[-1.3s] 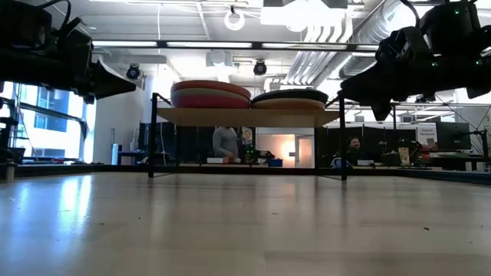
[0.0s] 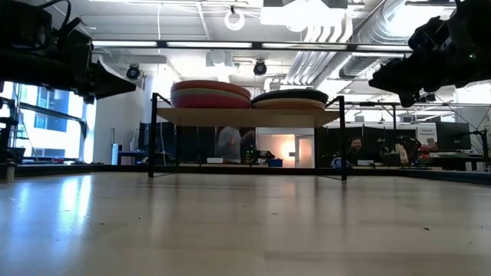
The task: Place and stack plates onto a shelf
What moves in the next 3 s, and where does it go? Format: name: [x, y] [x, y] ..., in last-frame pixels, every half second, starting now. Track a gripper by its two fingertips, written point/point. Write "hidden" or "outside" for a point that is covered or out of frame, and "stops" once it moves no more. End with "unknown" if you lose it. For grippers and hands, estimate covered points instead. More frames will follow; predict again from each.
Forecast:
robot's right gripper: [372, 77]/[369, 82] [374, 91]/[372, 95] [380, 108]/[377, 111] stops

